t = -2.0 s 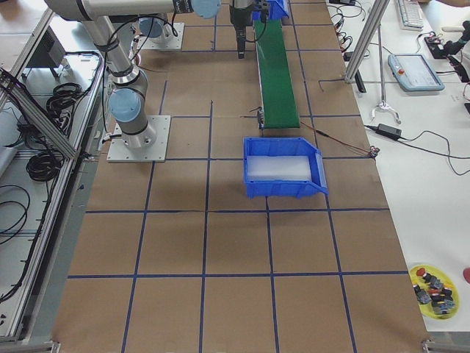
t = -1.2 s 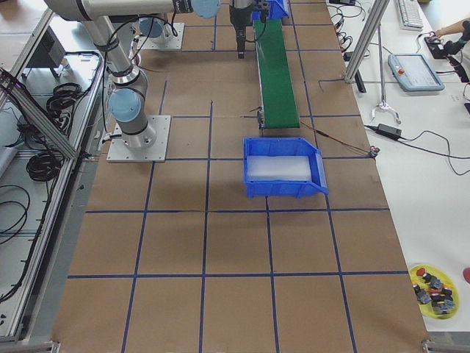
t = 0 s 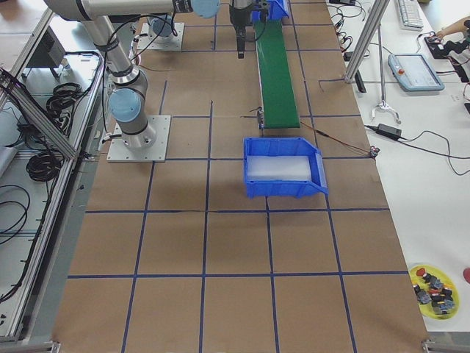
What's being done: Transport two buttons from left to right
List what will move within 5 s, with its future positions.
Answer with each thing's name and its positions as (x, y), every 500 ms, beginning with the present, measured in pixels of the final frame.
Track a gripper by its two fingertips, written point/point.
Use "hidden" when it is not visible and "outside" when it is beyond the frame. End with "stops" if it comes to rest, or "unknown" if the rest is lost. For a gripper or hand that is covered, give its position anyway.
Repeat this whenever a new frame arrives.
robot's left gripper: outside outside outside outside/(248, 0) (249, 4)/(249, 11) (249, 7)/(250, 14) (249, 9)/(250, 12) outside outside outside (273, 11)/(273, 14)

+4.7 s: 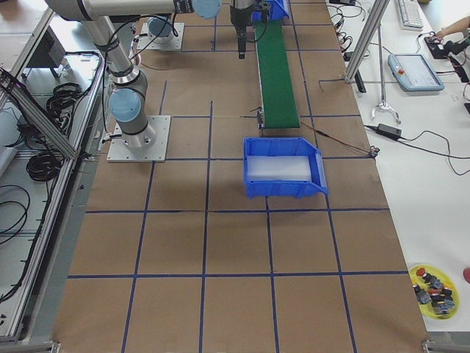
yellow-capped push button: hidden hidden (270, 26) (271, 28) (271, 29) (272, 32) (272, 34) (272, 37) (272, 39) (272, 42) (273, 45)
robot's left gripper: outside/(274, 0) (272, 18)/(273, 21) (270, 27)/(270, 31) (271, 23)/(272, 29) (276, 4)/(276, 13) outside outside outside outside/(262, 0) (262, 2)/(261, 10) (261, 5)/(261, 12)

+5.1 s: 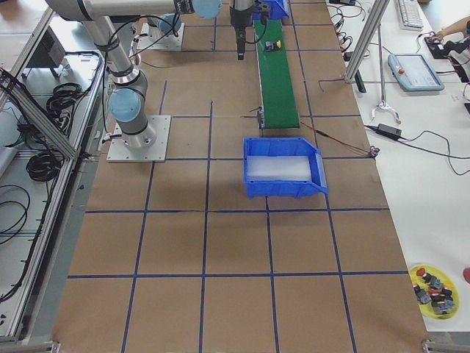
yellow-capped push button: (273, 46) (274, 48) (274, 51) (274, 54) (275, 57) (275, 61) (276, 64) (276, 67) (277, 69) (277, 72) (277, 75)
robot's left gripper: (262, 6)/(262, 12) (264, 3)/(264, 6) outside outside outside outside (268, 10)/(269, 14) (268, 23)/(269, 26) (268, 22)/(269, 26) (270, 12)/(272, 21) outside/(267, 7)

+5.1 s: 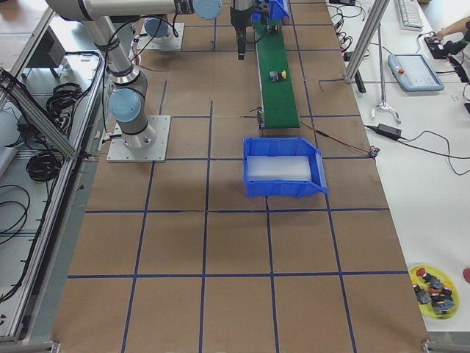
yellow-capped push button: (278, 76) (278, 79) (279, 82) (279, 85) (279, 88) (280, 91) (280, 93) (280, 96) (286, 98) (294, 99) (290, 124)
robot's left gripper: outside/(267, 4) outside/(261, 1) outside stops
robot's right gripper: (241, 46)/(241, 60) (258, 57)/(259, 71) (277, 67)/(278, 81) (280, 75)/(280, 89) (280, 77)/(280, 91) (279, 78)/(279, 92) (277, 86)/(278, 100) (279, 93)/(280, 103) (282, 96)/(283, 102) (292, 98)/(293, 105) (290, 122)/(291, 130)

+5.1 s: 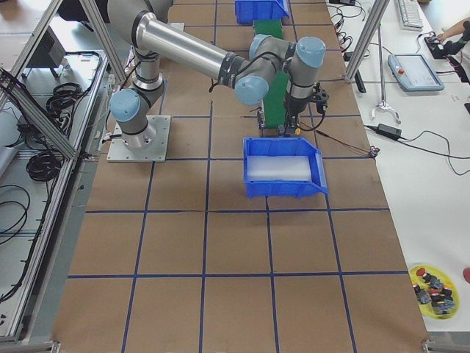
yellow-capped push button: (289, 131) (276, 151) (267, 163) (264, 168) stops
red-capped push button: hidden (276, 58) (276, 59) (277, 62) hidden hidden hidden (279, 74) (280, 77) (280, 80) (280, 83)
robot's right gripper: (286, 129)/(287, 136) (273, 152)/(273, 159) (266, 163)/(266, 171) (263, 166)/(263, 174) (262, 163)/(262, 175) (270, 153)/(270, 171) (286, 122)/(288, 140) (292, 86)/(297, 101) (286, 62)/(288, 76) (286, 68)/(288, 81) (288, 74)/(290, 87)

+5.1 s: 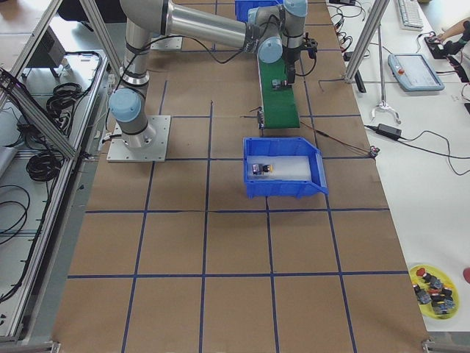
red-capped push button: (281, 84) (281, 87) (282, 91) (282, 94) (282, 96) (282, 98) (289, 117) (296, 136) (299, 151) (296, 159) (293, 166)
robot's right gripper: (287, 74)/(289, 88) (282, 78)/(283, 92) (280, 81)/(281, 95) (281, 84)/(282, 99) (280, 92)/(281, 104) (278, 98)/(278, 104) (290, 99)/(291, 106) (297, 129)/(299, 137) (292, 152)/(294, 161) (291, 164)/(292, 171) (288, 167)/(289, 175)

